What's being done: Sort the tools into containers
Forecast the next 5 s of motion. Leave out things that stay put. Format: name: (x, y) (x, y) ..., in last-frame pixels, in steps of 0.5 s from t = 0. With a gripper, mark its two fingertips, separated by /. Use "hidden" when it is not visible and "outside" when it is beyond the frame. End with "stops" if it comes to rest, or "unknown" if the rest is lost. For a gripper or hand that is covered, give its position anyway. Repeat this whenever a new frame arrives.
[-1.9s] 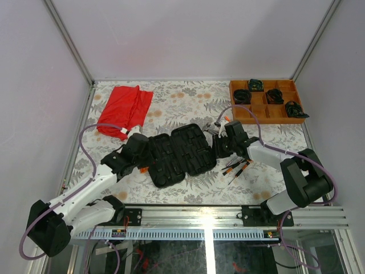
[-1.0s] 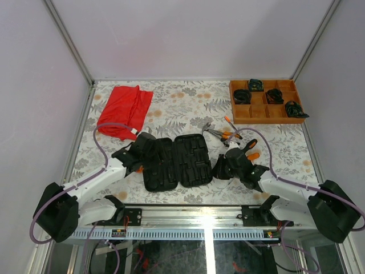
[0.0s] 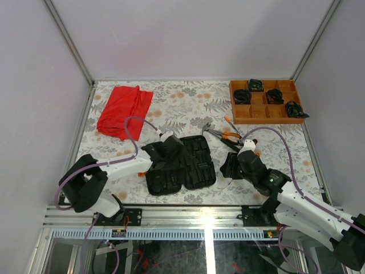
robot's left gripper: (172, 166)/(183, 164) (175, 164)/(180, 164) (174, 162)/(179, 162) (169, 167)/(174, 167) (172, 169)/(176, 168) (179, 164)/(185, 163) (177, 162)/(187, 160) (160, 148)/(171, 145) (142, 154)/(156, 148) (144, 165)/(156, 159) (146, 166)/(157, 161)
robot's right gripper: (221, 168)/(229, 168) (222, 168)/(231, 168) (227, 164)/(235, 164) (236, 156)/(246, 158) (239, 156)/(251, 159) (236, 157)/(249, 159) (230, 150)/(244, 151) (227, 148)/(240, 148) (222, 141)/(234, 140) (226, 132)/(237, 132) (223, 138)/(231, 136)

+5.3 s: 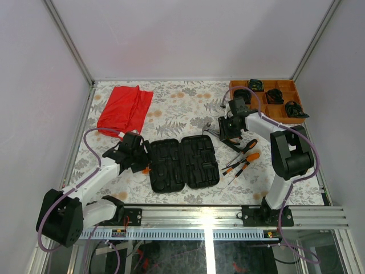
black-handled claw hammer: (222, 139) (221, 140) (220, 143) (219, 142) (219, 143) (221, 148) (222, 154) (220, 157) (221, 155) (221, 149) (219, 144)
robot's left gripper: (146, 167)/(158, 161) (146, 167)/(158, 161) (146, 167)/(158, 161) (145, 165)/(158, 159) (145, 159)/(159, 153) (147, 157)/(161, 151) stops
robot's right gripper: (220, 139)/(227, 138) (219, 142)/(225, 141) (218, 143)/(221, 142) (217, 146)/(220, 145) (217, 139)/(219, 138) (219, 143)/(221, 142) (220, 153)/(222, 153) (217, 154)/(220, 153) (219, 154)/(219, 154) (220, 143)/(220, 143) (217, 140)/(217, 140)

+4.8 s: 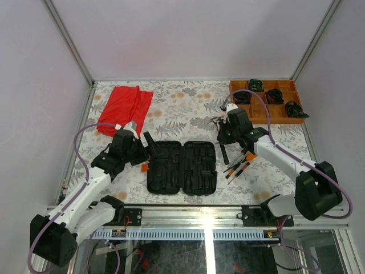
black-handled claw hammer: (221, 141) (214, 152) (201, 154) (192, 150) (185, 151) (182, 152) (178, 153) (171, 159) (169, 166) stops
robot's left gripper: (147, 157)/(162, 151) (149, 149)/(164, 144) (157, 147)/(169, 144) (172, 140)/(180, 139) (180, 133)/(185, 133) (184, 132)/(185, 132) (177, 133)/(178, 133) (170, 146)/(171, 146) (169, 151)/(170, 151) stops
robot's right gripper: (219, 138)/(219, 138) (211, 149)/(211, 149) (198, 148)/(198, 148) (188, 142)/(188, 142) (180, 144)/(180, 144) (178, 144)/(178, 144) (183, 144)/(186, 142) (199, 156)/(206, 156) (206, 161)/(213, 161) (203, 164)/(210, 164) (201, 167)/(208, 167)

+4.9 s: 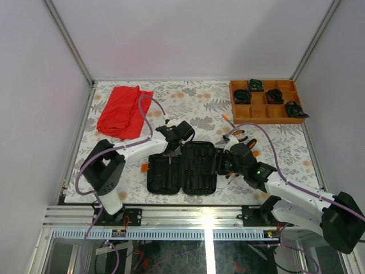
black tool case: (182, 168) (182, 168) (182, 168) (182, 168) (182, 168) (187, 166) (190, 165) stops
robot's left gripper: (169, 153)/(170, 153) (167, 153)/(171, 153) (166, 147)/(172, 147) (144, 159)/(152, 157) (147, 166)/(155, 164) (154, 172)/(161, 169) (153, 166)/(161, 163) (150, 162)/(158, 159) (154, 161)/(159, 159) stops
robot's right gripper: (201, 167)/(208, 167) (200, 168)/(208, 168) (203, 168)/(211, 168) (204, 167)/(211, 167) (204, 164)/(210, 164) (204, 152)/(209, 151) (202, 147)/(208, 146) (187, 161)/(191, 160) (177, 161)/(180, 161) (177, 162)/(179, 161) (175, 160)/(177, 159)

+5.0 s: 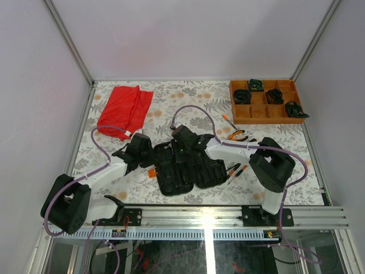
robot's left gripper: (155, 161)/(159, 160) (156, 161)/(159, 160) (156, 162)/(159, 160) (156, 162)/(159, 160) (156, 161)/(159, 160) (157, 162)/(159, 161) (152, 161)/(153, 160) (146, 163)/(152, 160) (146, 155)/(154, 152) (146, 152)/(153, 150) (145, 152)/(153, 150)
robot's right gripper: (174, 160)/(176, 159) (176, 161)/(176, 161) (175, 162)/(176, 161) (176, 163)/(176, 163) (176, 164)/(177, 163) (177, 160)/(183, 157) (224, 153)/(233, 153) (234, 151)/(245, 153) (232, 138)/(244, 139) (229, 132)/(240, 132) (227, 123)/(238, 122)

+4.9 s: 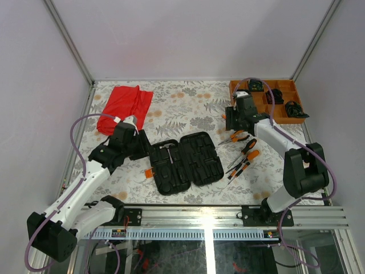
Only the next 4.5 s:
orange-handled pliers: (236, 138) (236, 138) (236, 138) (236, 138) (235, 137) (234, 136) (233, 134) (232, 133) (230, 134) (215, 143)
robot's left gripper: (145, 152)/(153, 150) (145, 152)/(153, 149) (144, 152)/(153, 149) (144, 152)/(154, 149) (144, 152)/(154, 149) (144, 152)/(154, 149) (144, 152)/(154, 149) (145, 152)/(155, 149) (150, 151)/(160, 150) (163, 153)/(173, 153)
robot's right gripper: (227, 126)/(239, 125) (225, 119)/(235, 114) (223, 131)/(227, 121) (227, 141)/(228, 131) (227, 143)/(227, 134) (226, 140)/(226, 137) (225, 132)/(227, 129) (226, 127)/(229, 125) (233, 123)/(236, 122) (219, 129)/(222, 129)

